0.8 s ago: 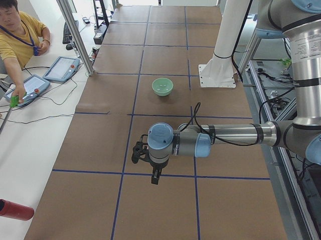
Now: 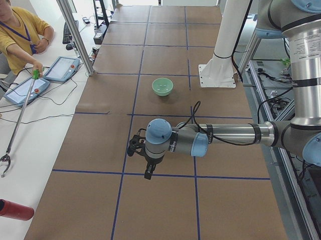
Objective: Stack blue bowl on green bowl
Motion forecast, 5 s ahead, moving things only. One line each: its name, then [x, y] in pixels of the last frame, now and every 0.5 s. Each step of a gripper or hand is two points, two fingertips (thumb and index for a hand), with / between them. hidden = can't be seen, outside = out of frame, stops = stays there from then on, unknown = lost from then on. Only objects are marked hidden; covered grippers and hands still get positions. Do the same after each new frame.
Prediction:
blue bowl: hidden hidden [160, 139] [160, 139] [159, 137] [158, 133] [154, 110] [153, 93] [157, 88] [161, 83] [162, 84]
reacher tool with green handle: [20, 120] [28, 107] [36, 94] [33, 99] [36, 100] [46, 95] [51, 91] stops
robot gripper: [147, 179]/[149, 173] [149, 168]/[151, 163] [151, 157]/[152, 152] [156, 154]/[157, 148] [160, 149]/[160, 144] [159, 144]/[159, 140] [157, 119]/[157, 116] [159, 100]/[158, 98] [164, 94]/[162, 92] [169, 89]/[167, 86] [167, 89]/[166, 86]
hand on the left: [40, 75]/[35, 75] [42, 63]/[38, 65] [44, 51]/[42, 56] [44, 55]/[42, 61] [45, 57]/[43, 63] [46, 54]/[43, 59] [44, 51]/[44, 60] [42, 48]/[44, 58] [41, 44]/[43, 51] [39, 40]/[42, 44] [40, 37]/[43, 41]
hand on the right: [36, 47]/[34, 52] [35, 46]/[34, 51] [34, 45]/[33, 50] [33, 46]/[33, 51] [33, 46]/[33, 51] [34, 46]/[33, 51] [34, 45]/[34, 51] [34, 44]/[34, 49] [32, 42]/[35, 46] [31, 40]/[35, 42] [33, 37]/[37, 38]

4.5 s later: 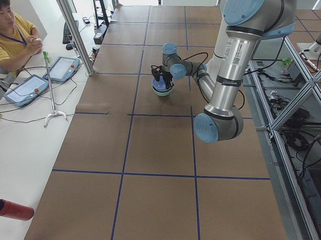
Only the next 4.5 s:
robot gripper: [169, 89]/[167, 86] [167, 89]/[166, 86] [166, 90]/[164, 86] [164, 91]/[163, 86] [158, 132]/[159, 126] [154, 170]/[156, 164] [160, 184]/[162, 179] stops
hand on the left: [39, 40]/[42, 44] [40, 37]/[43, 41] [40, 35]/[44, 38] [41, 32]/[45, 35] stops
hand on the right: [31, 40]/[35, 42] [33, 37]/[37, 38] [35, 34]/[40, 35] [37, 31]/[42, 31] [39, 30]/[43, 30] stops

